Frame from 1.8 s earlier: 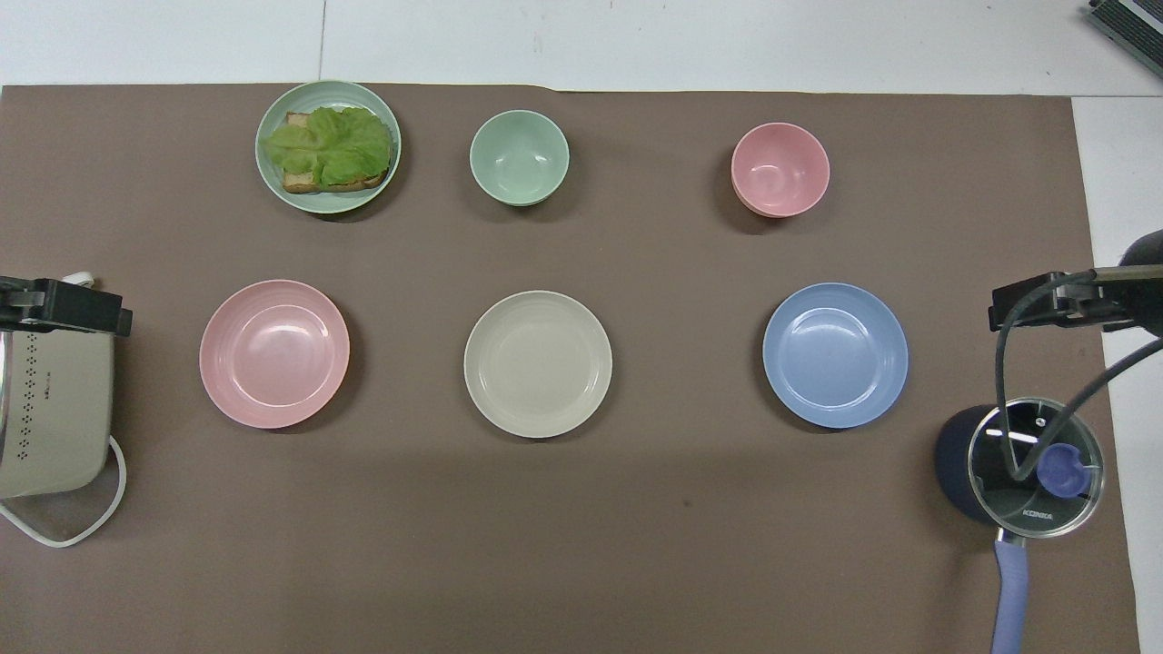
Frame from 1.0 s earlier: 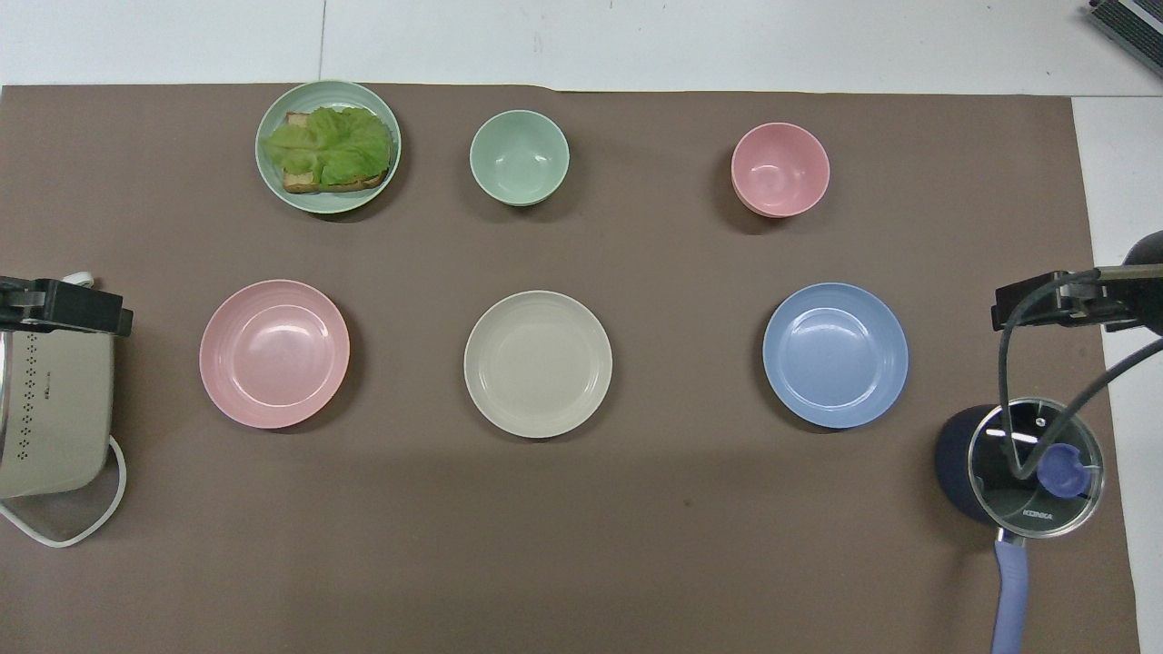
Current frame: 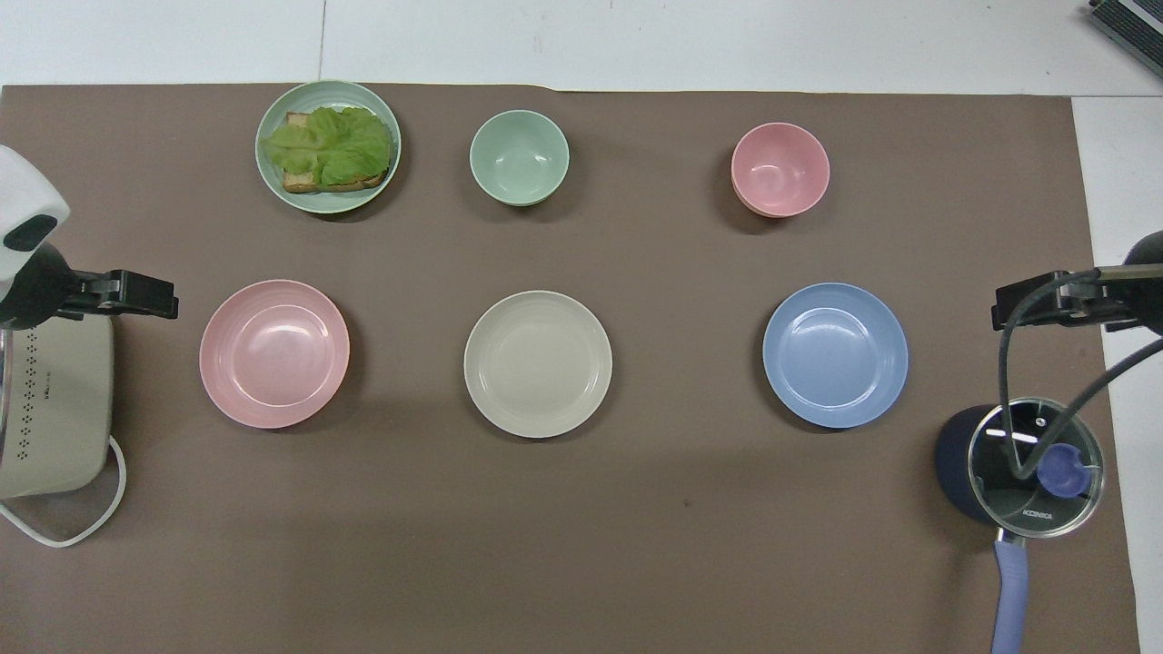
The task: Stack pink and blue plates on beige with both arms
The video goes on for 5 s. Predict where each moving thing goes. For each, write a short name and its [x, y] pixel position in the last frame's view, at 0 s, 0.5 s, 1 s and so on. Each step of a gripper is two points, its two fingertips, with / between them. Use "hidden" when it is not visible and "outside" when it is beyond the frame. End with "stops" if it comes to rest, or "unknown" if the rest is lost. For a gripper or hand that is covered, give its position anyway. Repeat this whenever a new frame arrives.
pink plate: [274, 352] [274, 352] [274, 352] [276, 352] [267, 327] [305, 293] [386, 294] [486, 345] [531, 366] stops
robot's left gripper: [169, 305]/[80, 308] [212, 323]/[141, 329] [231, 345]/[166, 351] [218, 347]/[193, 349] [183, 326]/[180, 326] [193, 295]/[189, 296] [396, 325]/[393, 326] [447, 363]/[444, 364] [458, 364]/[455, 364] stops
robot's right gripper: [1107, 319]/[1000, 318] [1107, 319]/[1000, 318] [1107, 317]/[1000, 316] [1112, 312]/[1005, 311] [1112, 307]/[1005, 306] [1113, 307]/[1006, 306] [1113, 307]/[1006, 306] [1117, 308]/[1010, 306] [1132, 308]/[1025, 304] [1126, 296]/[1020, 292] [1126, 297]/[1021, 292]

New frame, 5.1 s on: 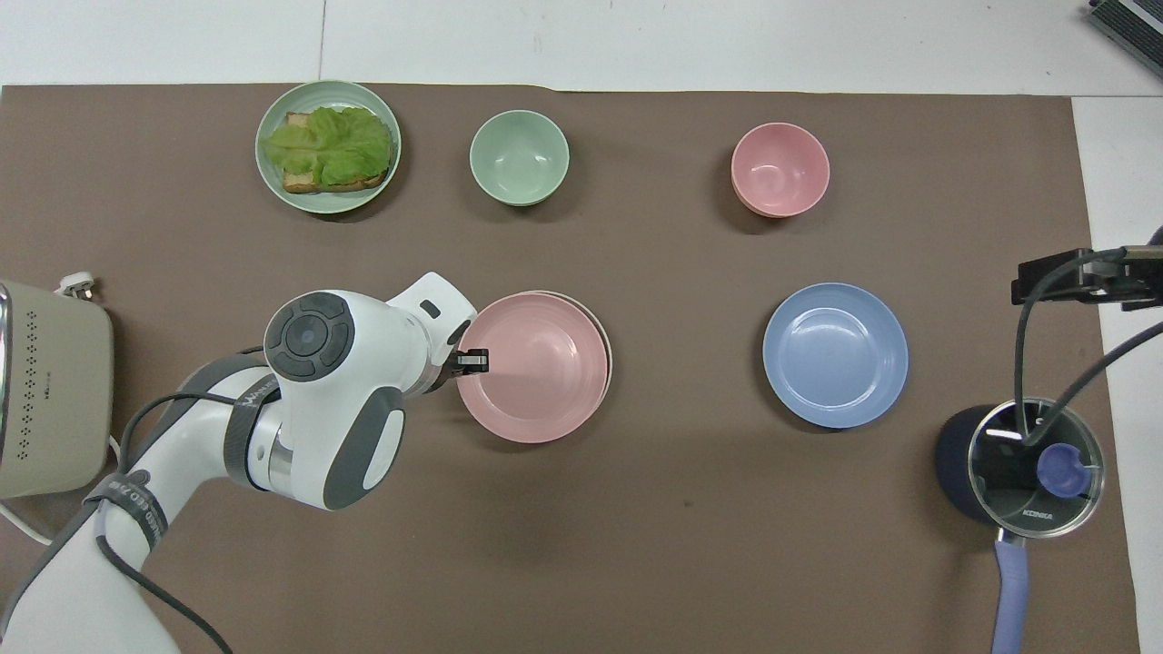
blue plate: [834, 354] [834, 354] [834, 354] [834, 354] [834, 354] [834, 354] [834, 354] [824, 350] [778, 337] [698, 332] [631, 339]
robot's left gripper: [458, 364]/[455, 364] [481, 359]/[428, 362] [403, 300]/[331, 309] [259, 296]/[173, 298] [196, 302]/[101, 302] [140, 315]/[31, 314] [126, 323]/[15, 323] [126, 332]/[16, 330] stops
robot's right gripper: [1125, 298]/[1020, 293] [1124, 297]/[1019, 292] [1124, 301]/[1019, 296] [1079, 304]/[984, 299] [981, 315]/[905, 313] [948, 329]/[884, 331] [930, 342]/[887, 346] [901, 341]/[898, 342] [867, 333]/[864, 333] [776, 329]/[773, 329] [707, 338]/[704, 338]

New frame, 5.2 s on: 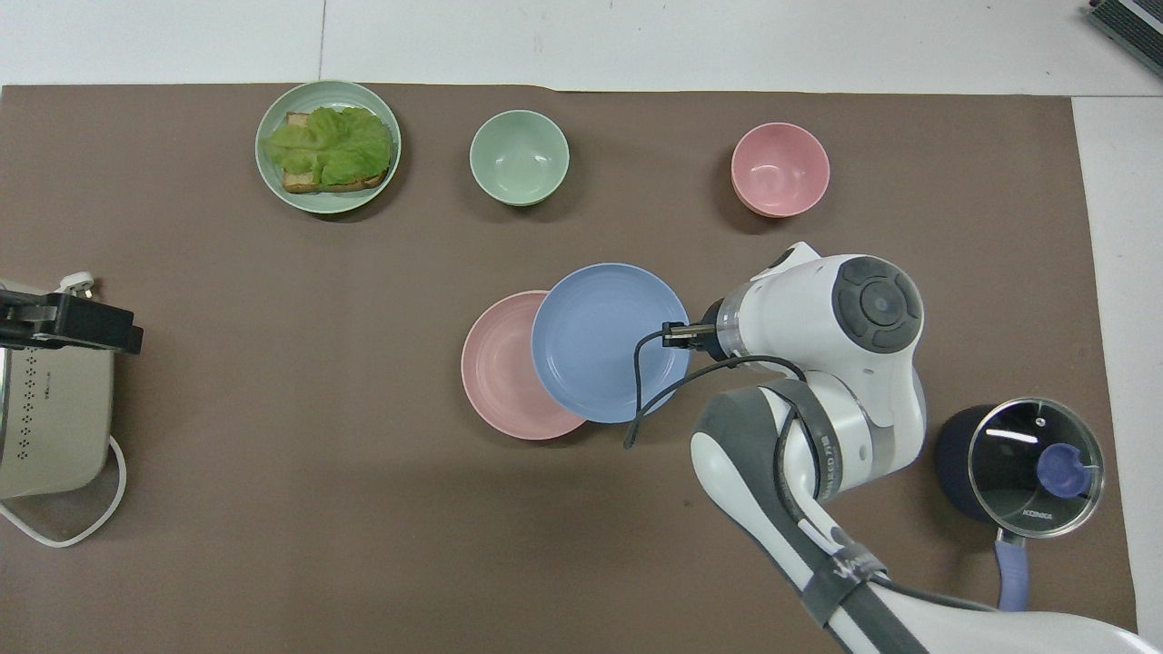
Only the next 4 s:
blue plate: [611, 342] [560, 354] [540, 358] stops
robot's right gripper: [679, 347]/[676, 347] [629, 366]/[626, 366] [623, 367]/[620, 367] [614, 371]/[608, 370] [628, 370]/[591, 364] [707, 325]/[641, 312] [905, 311]/[826, 290] [1030, 325]/[934, 306] [1077, 310]/[972, 300]

